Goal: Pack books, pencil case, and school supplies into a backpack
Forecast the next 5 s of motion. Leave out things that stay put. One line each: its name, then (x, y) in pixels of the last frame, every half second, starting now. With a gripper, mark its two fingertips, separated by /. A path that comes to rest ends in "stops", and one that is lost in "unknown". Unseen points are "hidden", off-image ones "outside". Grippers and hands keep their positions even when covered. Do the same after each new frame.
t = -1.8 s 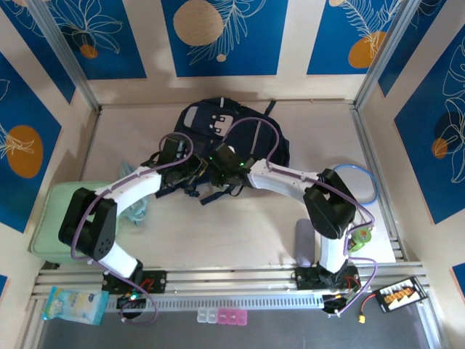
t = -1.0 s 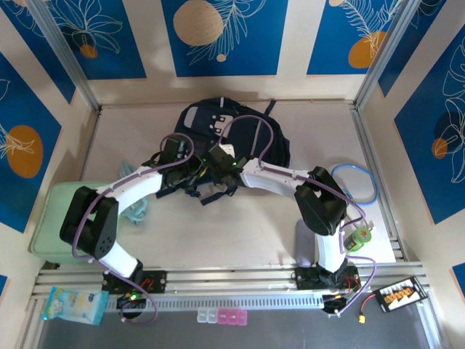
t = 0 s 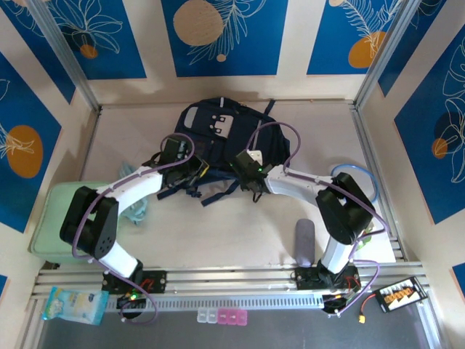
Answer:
navy blue backpack: (232, 143) (232, 143) (232, 142) (221, 140) (217, 140) (217, 140) (216, 140) (215, 141) (209, 142) (205, 142) (205, 142)
left gripper: (208, 167)/(204, 172) (206, 166)/(202, 171) (204, 164)/(201, 170) (189, 149)/(183, 160) (190, 158)/(185, 168) (193, 167)/(190, 172) (193, 167)/(190, 172) (191, 165)/(187, 172) (182, 162)/(175, 175) (187, 169)/(177, 188) (186, 176)/(182, 183)
right gripper: (236, 180)/(238, 184) (246, 181)/(248, 185) (256, 182)/(258, 187) (215, 177)/(217, 183) (206, 179)/(209, 184) (214, 181)/(217, 185) (231, 180)/(234, 184) (233, 177)/(236, 181) (207, 179)/(210, 184) (194, 180)/(197, 185) (203, 186)/(205, 191)

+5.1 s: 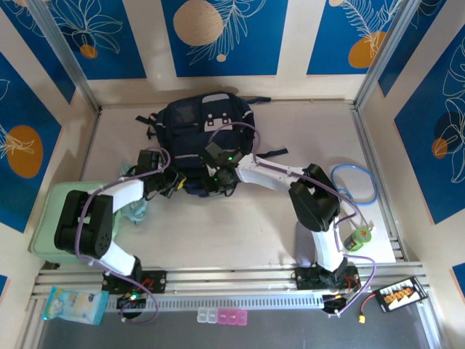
navy blue backpack: (205, 142) (205, 142) (205, 142) (205, 142) (205, 142) (205, 142) (205, 142) (204, 144) (202, 149) (202, 154) (202, 154)
left gripper: (185, 178)/(182, 182) (185, 177)/(182, 182) (200, 173)/(197, 179) (215, 169)/(212, 175) (230, 165)/(227, 172) (229, 166)/(226, 173) (229, 167)/(226, 173) (226, 168)/(223, 173) (219, 171)/(217, 176) (216, 175)/(213, 180) (216, 175)/(213, 180)
right gripper: (205, 188)/(208, 192) (230, 174)/(232, 179) (232, 172)/(234, 177) (233, 170)/(235, 175) (235, 167)/(237, 173) (236, 168)/(237, 173) (237, 168)/(238, 174) (238, 167)/(239, 172) (243, 161)/(244, 167) (245, 161)/(246, 166) (236, 168)/(238, 174)

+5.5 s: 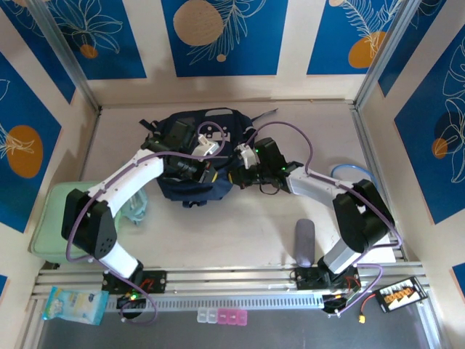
navy blue backpack: (202, 154) (202, 155) (201, 155) (208, 159) (216, 163) (222, 167) (222, 167) (222, 167) (222, 167) (221, 166) (218, 165)
left gripper: (217, 174)/(214, 180) (216, 176)/(213, 181) (216, 178)/(212, 183) (220, 180)/(215, 186) (225, 182)/(218, 189) (227, 184)/(220, 192) (225, 188)/(216, 194) (222, 191)/(213, 197) (221, 189)/(212, 193) (218, 182)/(211, 185) (211, 177)/(206, 180)
right gripper: (229, 174)/(231, 180) (233, 167)/(235, 173) (241, 156)/(243, 162) (249, 155)/(250, 160) (257, 157)/(257, 163) (263, 158)/(264, 163) (268, 155)/(268, 161) (272, 153)/(272, 158) (272, 153)/(271, 158) (262, 152)/(262, 158) (250, 149)/(251, 155)

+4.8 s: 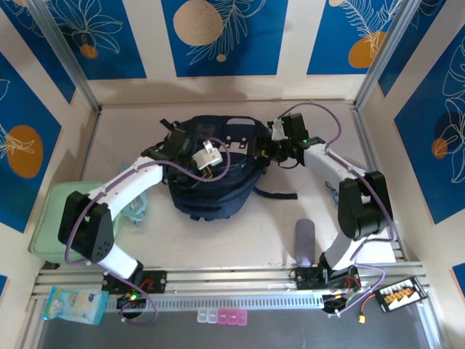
navy blue backpack: (218, 165) (218, 165) (217, 166) (217, 166) (217, 166) (219, 162) (221, 159) (224, 155) (223, 154) (221, 154) (219, 154)
left gripper: (211, 177)/(206, 180) (211, 176)/(205, 180) (211, 176)/(205, 180) (211, 176)/(205, 180) (211, 176)/(205, 180) (212, 172)/(207, 176) (216, 167)/(212, 172) (220, 163)/(216, 169) (225, 163)/(221, 168) (230, 165)/(227, 170) (235, 166)/(233, 172)
right gripper: (249, 148)/(250, 154) (252, 152)/(252, 158) (254, 156)/(255, 162) (255, 159)/(256, 164) (255, 159)/(255, 164) (250, 170)/(252, 176) (251, 166)/(258, 177) (254, 158)/(266, 174) (251, 154)/(264, 171) (244, 154)/(255, 167) (237, 153)/(246, 164)

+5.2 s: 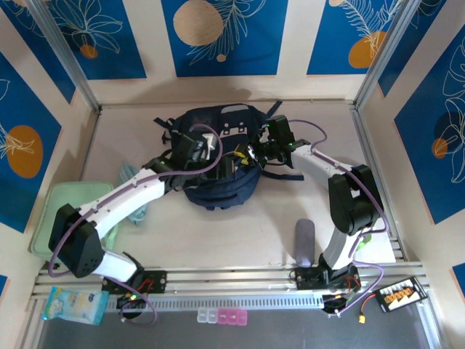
navy blue backpack: (219, 153) (219, 153) (221, 153) (226, 153) (231, 153) (235, 153) (237, 153) (241, 152) (243, 151) (237, 147) (230, 143)
left gripper: (237, 167)/(235, 173) (238, 168)/(236, 173) (237, 170)/(234, 174) (230, 172)/(227, 177) (224, 175)/(221, 179) (222, 177)/(219, 181) (228, 178)/(225, 182) (223, 176)/(220, 181) (211, 165)/(208, 170) (193, 163)/(190, 169) (169, 166)/(164, 173)
right gripper: (235, 153)/(243, 162) (236, 153)/(243, 162) (239, 153)/(245, 162) (244, 151)/(249, 164) (248, 150)/(254, 166) (250, 152)/(255, 168) (248, 160)/(251, 170) (254, 156)/(258, 164) (255, 153)/(259, 160) (248, 150)/(255, 162) (243, 148)/(251, 162)

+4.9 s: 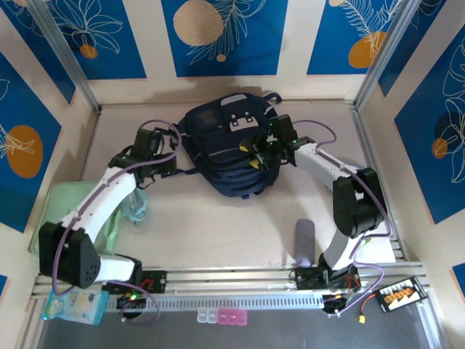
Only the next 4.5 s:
light blue pencil case: (133, 193) (133, 193) (133, 190) (162, 159) (179, 151) (203, 143) (260, 134) (298, 134) (305, 143) (306, 145)
left gripper: (177, 164)/(174, 171) (140, 177)/(122, 180) (135, 170)/(127, 172) (158, 139)/(155, 143) (174, 132)/(170, 139) (193, 129)/(188, 139) (222, 142)/(217, 152) (242, 158)/(235, 166) (246, 166)/(236, 173) (246, 164)/(235, 170)
right gripper: (240, 147)/(251, 164) (251, 151)/(254, 156) (250, 148)/(254, 154) (220, 148)/(238, 157) (206, 146)/(215, 154) (205, 143)/(207, 150) (260, 137)/(264, 144) (298, 138)/(302, 145) (306, 147)/(309, 153) (307, 149)/(310, 155)

